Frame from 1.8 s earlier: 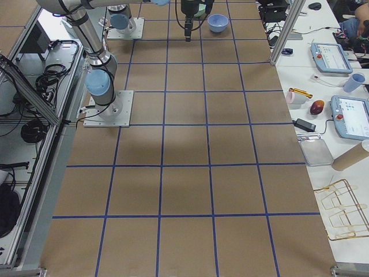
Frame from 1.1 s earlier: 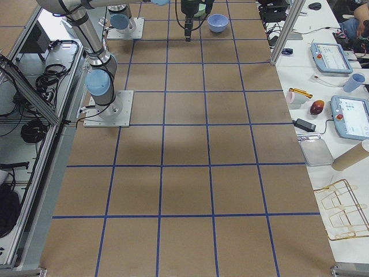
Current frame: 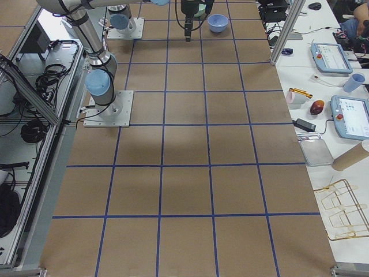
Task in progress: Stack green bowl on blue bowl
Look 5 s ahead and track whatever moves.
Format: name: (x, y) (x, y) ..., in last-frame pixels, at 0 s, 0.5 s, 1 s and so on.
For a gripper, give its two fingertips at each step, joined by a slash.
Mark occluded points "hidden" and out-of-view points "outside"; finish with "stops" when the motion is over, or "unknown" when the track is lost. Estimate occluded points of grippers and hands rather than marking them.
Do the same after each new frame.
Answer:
robot's left gripper: outside outside outside outside outside outside (192, 0)/(193, 5) (192, 5)/(193, 9) (192, 7)/(192, 10) (192, 10)/(192, 10) (194, 7)/(194, 7)

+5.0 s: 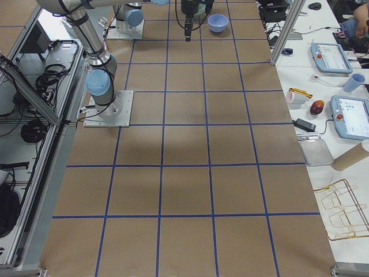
green bowl: (199, 8) (205, 6) (211, 5) (215, 8) (219, 11) (219, 12) (219, 13) (220, 14) (220, 14) (219, 17) (219, 18)
robot's left gripper: (194, 7)/(194, 7) (200, 6)/(200, 7) (206, 6)/(206, 6) (212, 9)/(213, 9) (214, 11)/(214, 11) (214, 12)/(214, 13) (214, 13)/(214, 13) (215, 15)/(215, 15) (215, 15)/(215, 15) (214, 14)/(215, 15) (213, 10)/(215, 13)

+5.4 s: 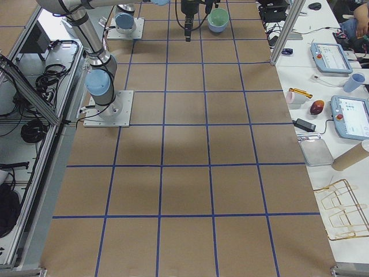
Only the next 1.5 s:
robot's left gripper: (213, 6)/(214, 9) outside/(212, 4) outside/(206, 2) outside

